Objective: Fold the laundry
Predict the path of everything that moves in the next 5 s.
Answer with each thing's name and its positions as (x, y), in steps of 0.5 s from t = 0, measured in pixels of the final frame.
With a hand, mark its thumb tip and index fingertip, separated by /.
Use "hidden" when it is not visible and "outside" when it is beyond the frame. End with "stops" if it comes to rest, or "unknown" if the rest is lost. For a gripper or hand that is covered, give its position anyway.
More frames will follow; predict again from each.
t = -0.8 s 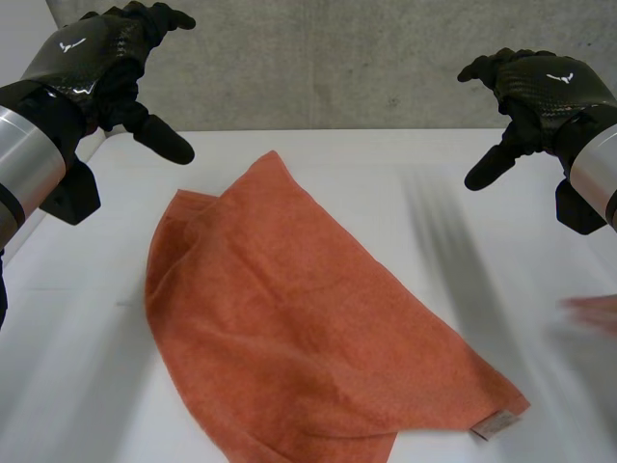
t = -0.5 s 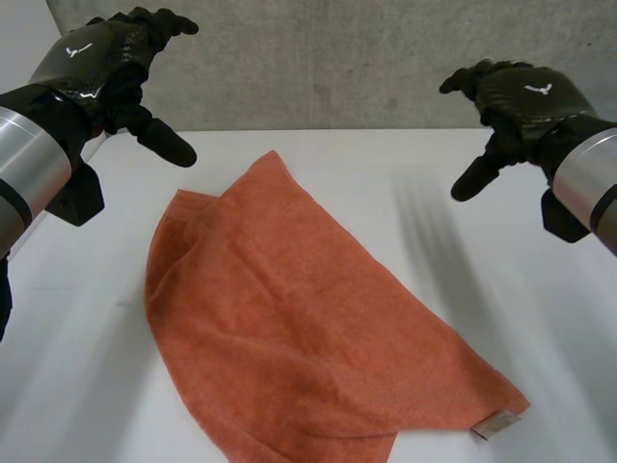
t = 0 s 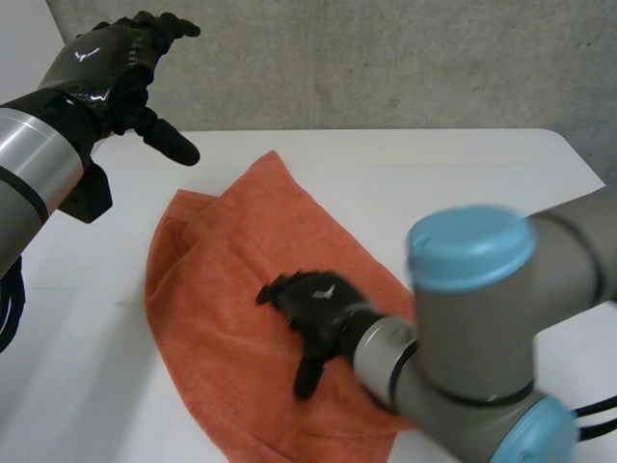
orange towel: (302, 331) (302, 331) (301, 309) (309, 291) (341, 285) (338, 284) (336, 282) (348, 167) (350, 133) (332, 256) (330, 261)
left hand: (195, 160)/(199, 32) (196, 175)/(197, 57) (197, 177)/(199, 62) (194, 195)/(201, 89) (177, 253)/(201, 180) (169, 243)/(191, 181) (160, 232)/(181, 181) (144, 132)/(159, 93) (156, 145)/(168, 103) (176, 312)/(192, 250) (140, 318)/(154, 261)
right hand: (301, 395)/(258, 301) (254, 461)/(202, 394) (281, 387)/(246, 337) (327, 321)/(306, 286) (430, 296)/(407, 260) (454, 280)/(431, 248) (478, 265)/(456, 235) (514, 132)/(497, 115) (512, 118)/(500, 105) (474, 288)/(462, 267) (482, 295)/(472, 274)

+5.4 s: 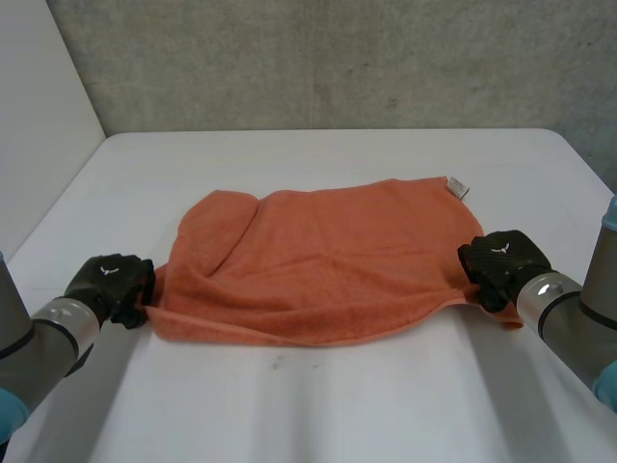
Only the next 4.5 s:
orange towel: (329, 263) (326, 245) (297, 217) (255, 215) (274, 268) (300, 267) (292, 130) (306, 205) (311, 231) (311, 231)
left hand: (139, 320)/(148, 300) (147, 205)/(152, 184) (132, 84)/(135, 69) (100, 57)/(103, 46) (108, 192)/(109, 173) (127, 220)/(133, 201) (101, 129)/(102, 109) (127, 217)/(127, 200) (136, 243)/(137, 227) (136, 243)/(137, 227)
right hand: (480, 300)/(469, 278) (478, 328)/(457, 265) (467, 331)/(452, 268) (477, 292)/(477, 271) (531, 276)/(523, 258) (540, 226)/(525, 204) (526, 140)/(517, 117) (488, 285)/(475, 239) (483, 313)/(471, 261) (482, 291)/(476, 263)

